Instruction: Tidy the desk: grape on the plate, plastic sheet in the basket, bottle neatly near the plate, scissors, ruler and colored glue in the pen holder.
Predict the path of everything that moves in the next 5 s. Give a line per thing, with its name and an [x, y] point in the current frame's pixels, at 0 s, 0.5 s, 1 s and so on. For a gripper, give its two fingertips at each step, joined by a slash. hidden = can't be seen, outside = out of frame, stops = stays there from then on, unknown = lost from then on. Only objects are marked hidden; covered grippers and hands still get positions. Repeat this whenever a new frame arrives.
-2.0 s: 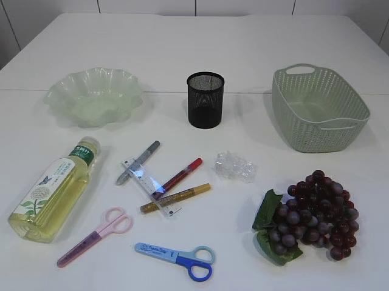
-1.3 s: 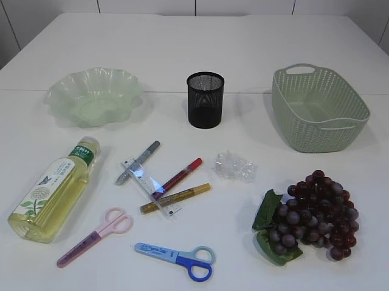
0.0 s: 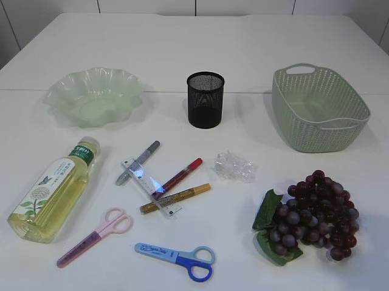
robot's right gripper: outside outside [368, 148]/outside [305, 151]/[334, 168] [313, 167]/[343, 181] [300, 172]/[331, 191] [302, 183]/[334, 199] [307, 185]/[339, 199] [301, 198]/[332, 212] [299, 197]/[330, 211] [308, 200]/[320, 206]

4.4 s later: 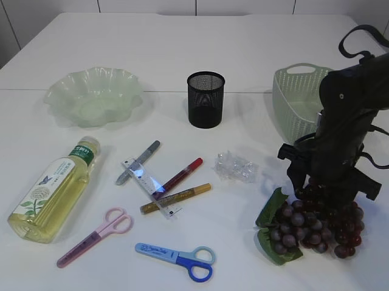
bunch of purple grapes with leaves: [312, 221] [312, 217] [313, 200] [315, 184] [310, 165] [288, 142] [265, 118] [245, 97] [236, 87] [228, 78] [226, 70]
robot's left gripper: outside outside outside outside outside outside outside [45, 95]/[56, 110] [146, 77]/[157, 93] [197, 55]/[216, 66] [210, 69]/[232, 74]
robot's right gripper: [299, 195]/[330, 209] [306, 200]/[322, 207] [306, 195]/[317, 199] [304, 173]/[316, 175] [308, 138]/[321, 140] [300, 103]/[312, 107] [254, 83]/[265, 89] [227, 59]/[236, 65] [211, 33]/[219, 39] [211, 30]/[219, 36] [209, 20]/[216, 26]

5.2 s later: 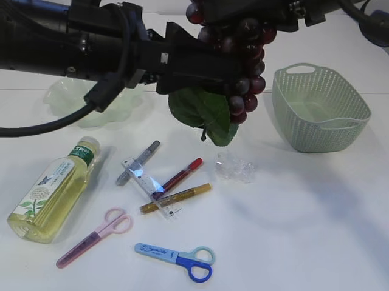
bunch of purple grapes with leaves: [225, 65] [226, 60] [232, 67] [237, 65] [250, 65] [254, 64] [255, 64] [257, 65] [257, 65] [255, 66] [244, 63]
robot's left gripper: [212, 69]/[235, 72] [228, 63]/[250, 62] [251, 62]/[278, 56] [253, 60]/[273, 55] [259, 55]/[267, 52] [261, 53]/[267, 51] [263, 53]/[268, 51] [265, 53]/[270, 51] [265, 52]/[270, 51] [262, 52]/[266, 51] [256, 51]/[261, 49]
robot's right gripper: [207, 16]/[215, 22] [207, 11]/[215, 17] [206, 8]/[214, 14] [207, 6]/[215, 12] [208, 2]/[216, 8] outside/[216, 5] outside/[218, 6] outside/[223, 9] outside/[225, 3] outside outside

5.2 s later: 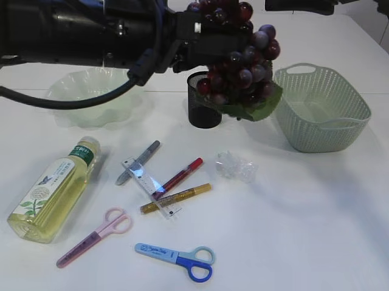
bunch of purple grapes with leaves: [236, 61] [174, 51] [112, 41] [56, 31] [52, 31] [67, 42] [82, 62] [96, 83] [101, 90] stops
robot's left gripper: [241, 49]/[245, 48] [192, 79]/[196, 80] [119, 67]/[122, 69] [60, 14]/[66, 16] [60, 24]/[65, 25] [78, 31]/[83, 32] [85, 48]/[90, 48] [76, 49]/[90, 50] [94, 58]/[107, 59] [120, 34]/[132, 37] [97, 70]/[108, 72]
robot's right gripper: outside/[263, 2] outside outside/[270, 8] [246, 5]/[274, 14] [247, 7]/[275, 15] [249, 10]/[277, 17] [250, 9]/[278, 16] [250, 8]/[278, 15] [250, 8]/[278, 15] [256, 20]/[285, 25] [261, 53]/[290, 55]

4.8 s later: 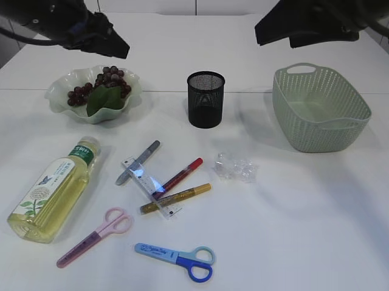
crumpled clear plastic sheet: [235, 167] [235, 167] [235, 167] [235, 167] [235, 167] [235, 167] [235, 167] [237, 165] [240, 162] [242, 160] [244, 158]
robot's left gripper: [117, 50]/[128, 52] [42, 84]/[58, 85] [15, 86]/[46, 84] [11, 74]/[42, 70] [4, 68]/[36, 64] [1, 63]/[33, 59] [1, 63]/[33, 58] outside/[31, 59] outside/[28, 59] stops
robot's right gripper: [258, 38]/[287, 41] [280, 84]/[311, 87] [294, 99]/[330, 104] [279, 119]/[314, 113] [233, 124]/[266, 118] [232, 152]/[262, 144] [223, 146]/[252, 138] [217, 162]/[244, 153] [221, 161]/[247, 149] [220, 155]/[246, 143] [215, 147]/[242, 137]

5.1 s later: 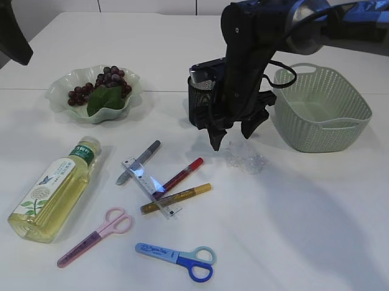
crumpled clear plastic sheet: [245, 158] [245, 158] [245, 158] [246, 158] [245, 156] [240, 156] [222, 130] [279, 83] [344, 68] [346, 75] [328, 85]
robot's left gripper: outside/[27, 58] outside/[27, 58] outside/[27, 58] outside/[25, 58] outside/[23, 57] outside/[13, 46] outside/[11, 44] outside/[11, 41] outside/[11, 41] outside/[11, 41] outside/[16, 40]
robot's right gripper: [216, 145]/[243, 135] [221, 145]/[247, 133] [225, 151]/[250, 138] [226, 159]/[250, 146] [229, 158]/[245, 149] [237, 151]/[237, 151] [221, 123]/[222, 123] [269, 73]/[270, 73] [349, 59]/[350, 59] [351, 65]/[352, 65] [328, 79]/[329, 79]

